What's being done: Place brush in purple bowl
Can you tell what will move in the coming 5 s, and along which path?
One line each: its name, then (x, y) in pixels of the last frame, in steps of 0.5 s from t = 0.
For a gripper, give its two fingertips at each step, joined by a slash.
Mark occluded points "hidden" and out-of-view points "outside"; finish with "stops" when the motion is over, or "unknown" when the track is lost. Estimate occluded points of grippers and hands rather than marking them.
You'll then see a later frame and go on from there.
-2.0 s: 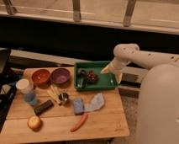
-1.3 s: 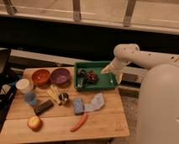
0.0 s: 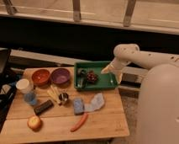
robot's right gripper: (103, 73)/(118, 82) (103, 73)/(118, 82) (94, 70)/(110, 78) (82, 71)/(98, 76) (69, 78)/(86, 81) (69, 79)/(86, 81) (74, 82)/(91, 86) (75, 82)/(92, 86) (75, 82)/(92, 86) (74, 79)/(91, 82) (76, 78)/(92, 81)

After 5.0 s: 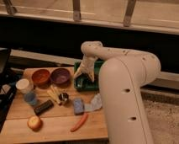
black-handled brush: (82, 78) (82, 78) (82, 78) (82, 78) (82, 76) (82, 72) (78, 69) (71, 65) (64, 69) (61, 74) (62, 76)
robot's right gripper: (76, 78)/(92, 81) (76, 76)/(93, 79) (76, 79)/(92, 83) (80, 83)/(87, 84) (82, 81)/(86, 82) (83, 76)/(87, 77) (82, 71)/(86, 72) (76, 67)/(80, 67) (68, 70)/(72, 70) (65, 74)/(70, 74) (62, 75)/(73, 75)

